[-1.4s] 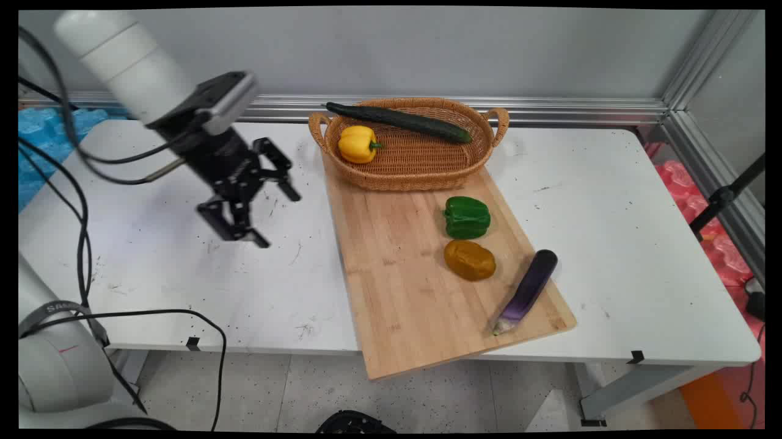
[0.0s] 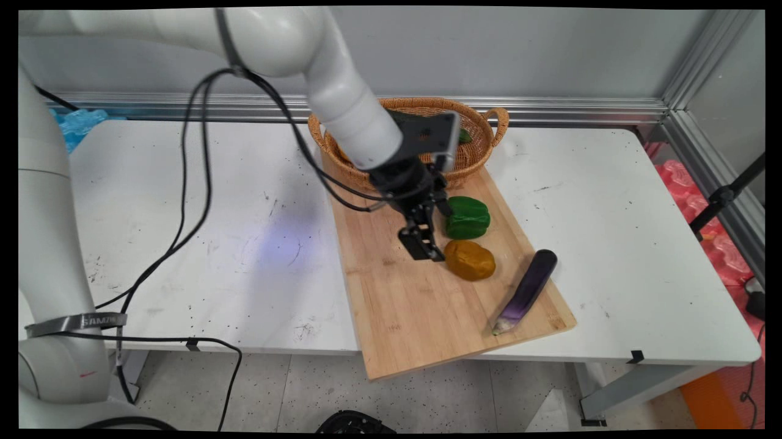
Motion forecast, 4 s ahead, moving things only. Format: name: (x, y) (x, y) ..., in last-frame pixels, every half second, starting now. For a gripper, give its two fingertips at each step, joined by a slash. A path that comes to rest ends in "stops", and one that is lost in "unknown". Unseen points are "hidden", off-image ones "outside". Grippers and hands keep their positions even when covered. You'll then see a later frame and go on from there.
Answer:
brown potato: (469, 260) (469, 260) (466, 250) (463, 237) (456, 217) (429, 154) (412, 119) (421, 116) (436, 134)
black robot gripper: (441, 259)/(450, 216) (459, 272)/(465, 236) (461, 265)/(466, 231) (458, 254)/(464, 220) (453, 235)/(458, 202) (431, 172)/(428, 141) (422, 132)/(409, 109) (432, 128)/(417, 107) (445, 145)/(433, 125)

